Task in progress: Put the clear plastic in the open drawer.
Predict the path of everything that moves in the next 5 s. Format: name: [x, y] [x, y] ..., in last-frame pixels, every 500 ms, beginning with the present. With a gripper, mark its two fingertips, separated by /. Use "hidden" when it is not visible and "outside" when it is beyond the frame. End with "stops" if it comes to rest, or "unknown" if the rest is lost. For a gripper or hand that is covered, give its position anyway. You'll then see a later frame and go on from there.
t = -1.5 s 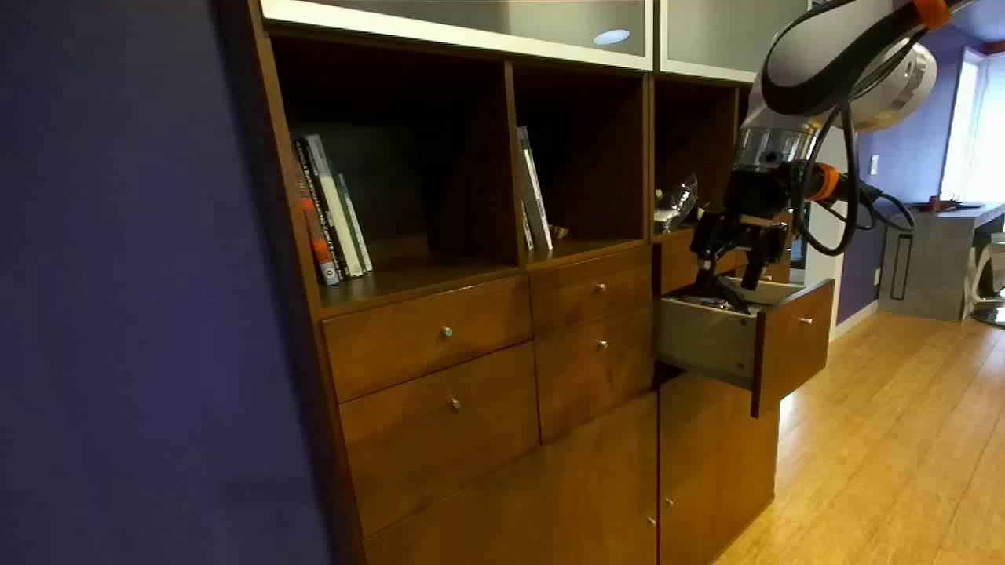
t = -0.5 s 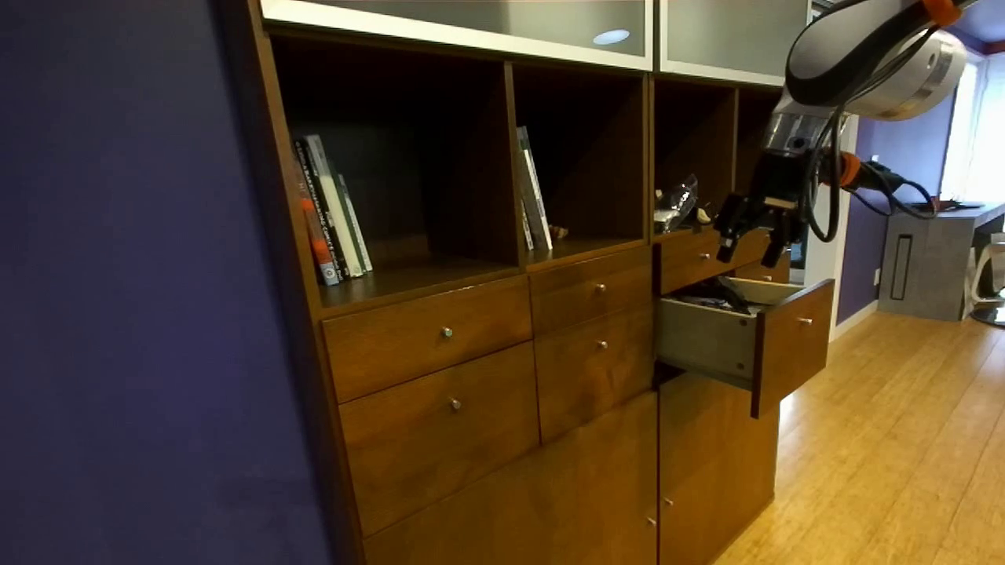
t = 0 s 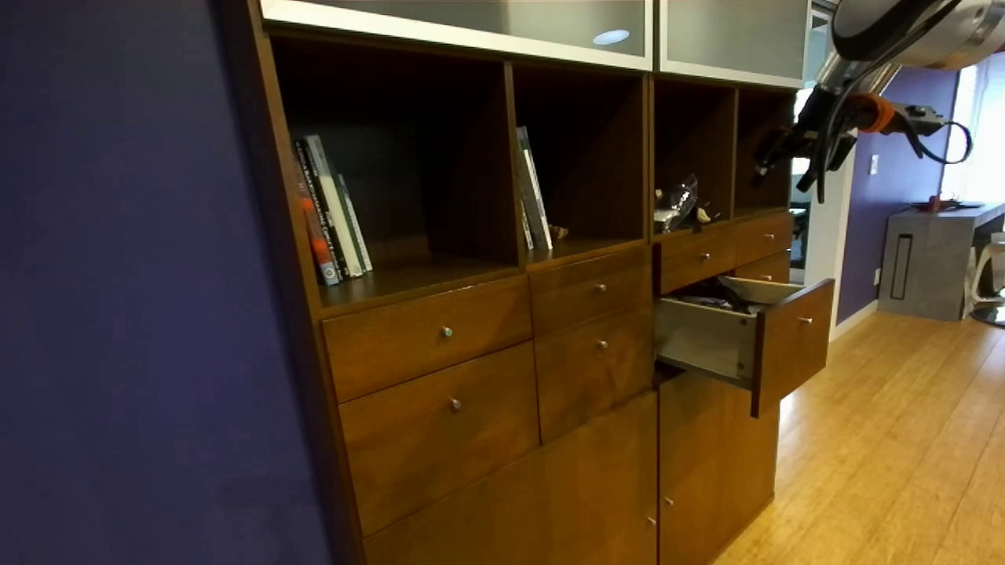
clear plastic bag: [677, 204] [677, 204] [677, 204] [677, 204] [677, 204] [677, 204] [677, 204] [677, 204] [681, 203] [689, 200] [696, 198]
gripper: [800, 192]/[758, 190] [793, 157]/[754, 156] [792, 158]/[754, 157] [786, 151]/[748, 152] [758, 160]/[722, 156] [736, 177]/[702, 170] [722, 181]/[690, 173] [700, 188]/[684, 183] [686, 187]/[686, 187] [687, 179]/[686, 179] [703, 159]/[703, 159]

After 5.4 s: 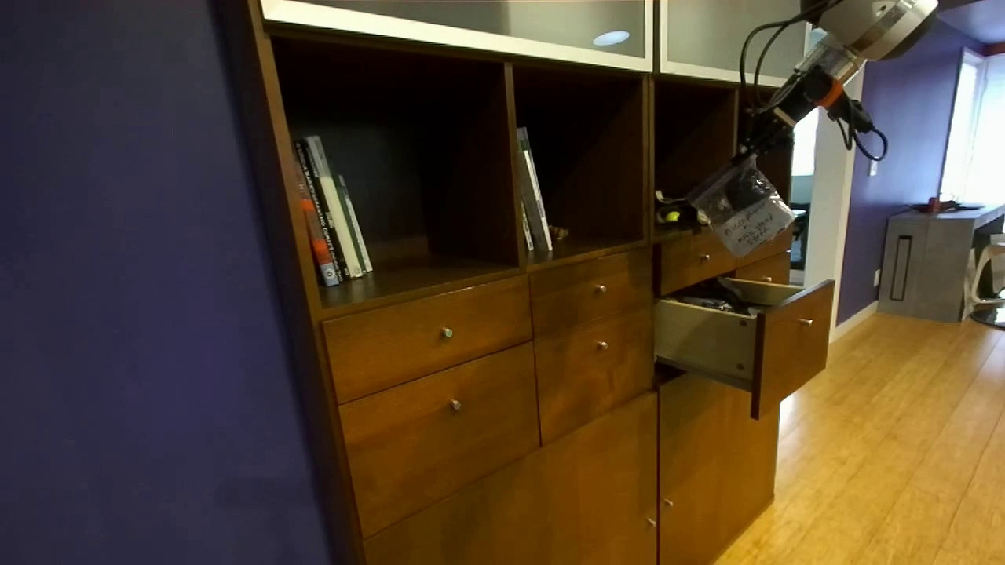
clear plastic bag: [741, 207] [758, 235] [769, 254] [763, 259] [756, 263] [746, 261] [750, 270] [757, 280] [765, 290] [773, 297] [773, 300]
gripper: [736, 165]/[736, 165] [761, 194]/[761, 194] [776, 214]/[775, 213] [779, 226]/[778, 226] [761, 226]/[760, 226] [739, 219]/[738, 219] [745, 237]/[744, 237] [767, 247]/[766, 247] [779, 267]/[778, 267] [789, 279]/[788, 279] [789, 285]/[788, 285]

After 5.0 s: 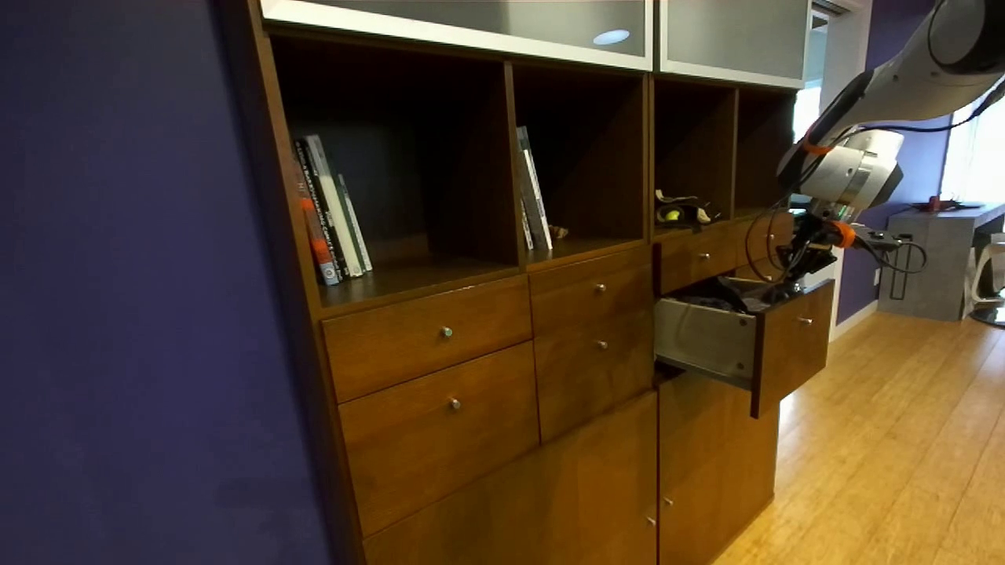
gripper: [789, 285]/[788, 285] [793, 290]/[792, 290] [795, 295]/[793, 295] [805, 286]/[785, 286] [806, 268]/[769, 268] [803, 267]/[765, 267] [793, 279]/[773, 278] [787, 281]/[786, 281] [787, 291]/[787, 291] [788, 296]/[788, 296] [784, 283]/[784, 283]

